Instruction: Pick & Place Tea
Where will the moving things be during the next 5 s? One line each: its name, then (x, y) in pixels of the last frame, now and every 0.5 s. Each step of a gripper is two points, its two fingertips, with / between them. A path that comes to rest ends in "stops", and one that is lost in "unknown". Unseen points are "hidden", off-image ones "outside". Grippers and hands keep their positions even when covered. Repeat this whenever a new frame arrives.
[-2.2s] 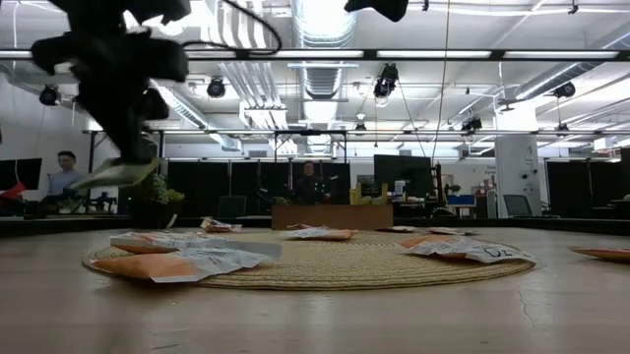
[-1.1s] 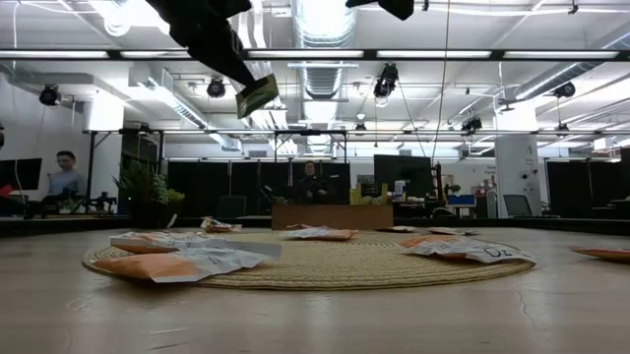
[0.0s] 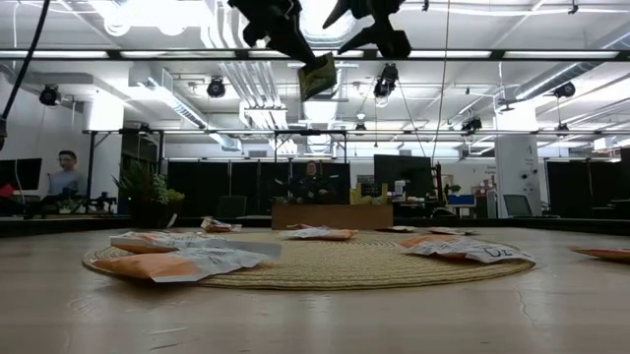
yellow-green tea packet: (317, 77) (320, 70) (325, 66) (327, 65) (330, 62) (346, 92) (363, 122) (373, 152) (370, 177) (367, 187) (366, 193)
robot's left gripper: (312, 60)/(312, 60) (314, 54)/(314, 54) (318, 49)/(318, 49) (319, 48)/(319, 48) (322, 38)/(321, 40) (317, 14)/(321, 10) (312, 14)/(316, 6) (310, 14)/(315, 6) (306, 17)/(313, 10) stops
robot's right gripper: (325, 28)/(338, 50) (327, 40)/(340, 60) (324, 41)/(337, 60) (330, 49)/(330, 49) (334, 47)/(334, 47) (356, 68)/(356, 68) (370, 96)/(370, 96) (373, 140)/(373, 140) (371, 163)/(371, 163) (367, 168)/(367, 168) (367, 178)/(367, 178)

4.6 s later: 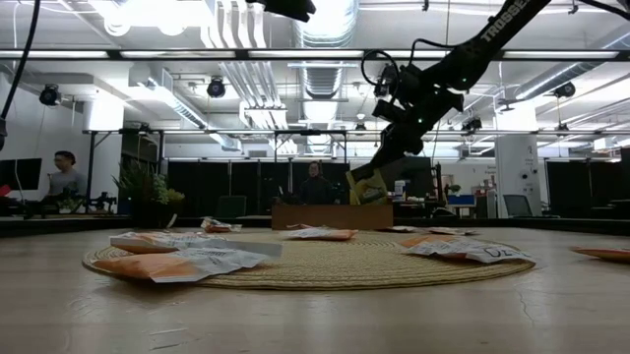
robot's right gripper: (367, 169)/(367, 169) (367, 178)/(367, 178) (368, 178)/(368, 178) (369, 189)/(369, 188) (369, 184)/(369, 182) (368, 173)/(369, 172) (365, 167)/(365, 167) (366, 184)/(366, 184) (365, 169)/(365, 169) (367, 183)/(367, 183) (367, 178)/(367, 178)

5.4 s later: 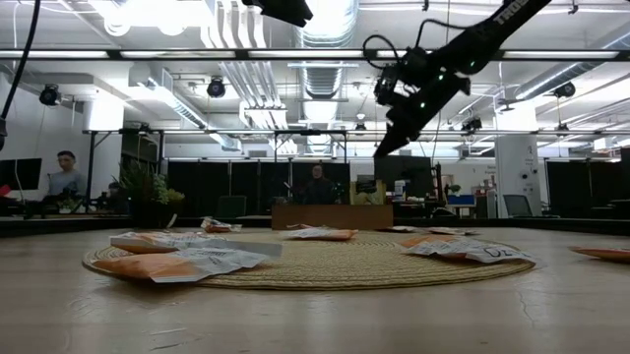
robot's left gripper: (302, 23)/(308, 18) (300, 27)/(306, 20) (299, 46)/(306, 40) (311, 90)/(317, 82) (316, 141)/(319, 134) (314, 186)/(317, 180) (317, 200)/(315, 194) (325, 213)/(322, 208) (324, 228)/(322, 223) stops
robot's right gripper: (374, 157)/(374, 157) (402, 101)/(402, 101) (422, 85)/(422, 85) (422, 77)/(422, 77) (431, 85)/(431, 85) stops

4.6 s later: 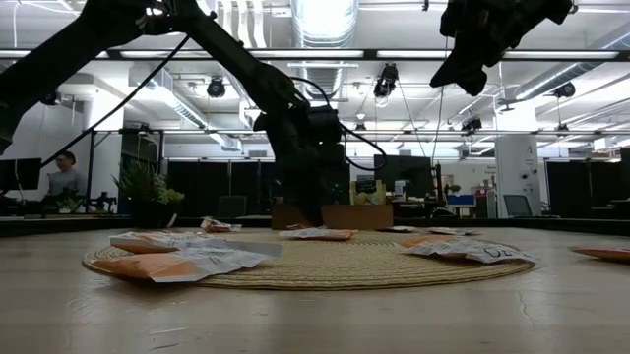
orange-red tea packet: (309, 229) (309, 229) (307, 229) (305, 230) (323, 221) (337, 207) (338, 195) (331, 185) stops
orange and white pouch: (181, 265) (181, 265) (177, 266) (164, 271) stops
orange and white pouch: (169, 242) (169, 242) (166, 243) (157, 244) stops
robot's left gripper: (321, 230)/(318, 224) (322, 230)/(319, 223) (319, 231)/(317, 227) (317, 229)/(317, 229) (329, 206)/(329, 206) (337, 179)/(337, 179) (334, 173)/(334, 173) (326, 164)/(326, 164) stops

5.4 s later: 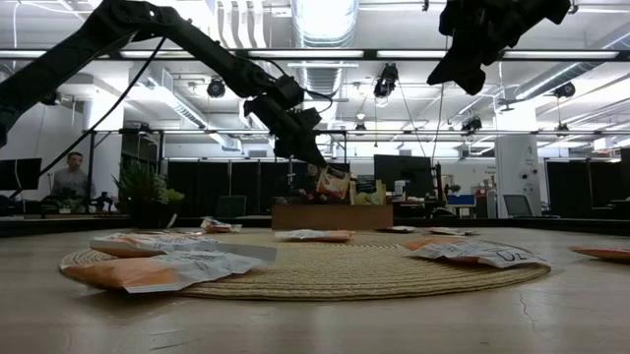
orange-red tea packet: (333, 182) (324, 163) (323, 164) (327, 174) (330, 186) (331, 196) (330, 200) (330, 202) (331, 204) stops
robot's left gripper: (325, 165)/(325, 165) (314, 140)/(314, 140) (311, 149)/(311, 149) (316, 162)/(316, 162) (318, 176)/(318, 176) (320, 185)/(320, 185) (320, 186)/(320, 186) (319, 186)/(319, 186) (318, 185)/(322, 182) (312, 162)/(316, 158) (281, 162)/(286, 158)
robot's right gripper: (428, 81)/(428, 81) (417, 70)/(417, 70) stops

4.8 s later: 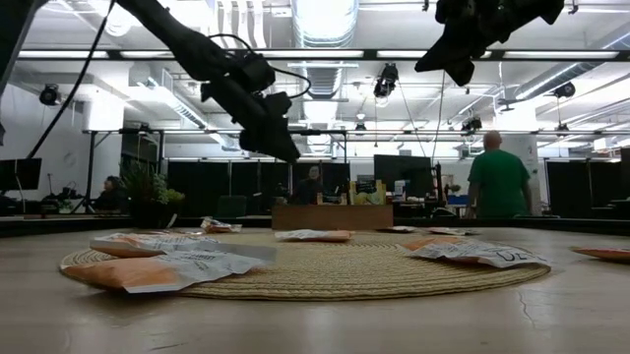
orange-red tea packet: (222, 226) (222, 226) (222, 226) (222, 226) (222, 226) (222, 226) (222, 226) (222, 226) (237, 220) (273, 186) (300, 150)
robot's left gripper: (295, 160)/(299, 156) (270, 166)/(275, 162) (236, 181)/(242, 179) (212, 196)/(219, 193) (207, 199)/(214, 196) (200, 201)/(215, 193) (198, 225)/(213, 218) (203, 231)/(214, 225) (221, 218)/(221, 218) (265, 167)/(265, 167) (299, 139)/(299, 139)
robot's right gripper: (415, 68)/(415, 68) (415, 68)/(415, 68) (414, 68)/(414, 68) (407, 88)/(407, 88) (403, 95)/(403, 95) stops

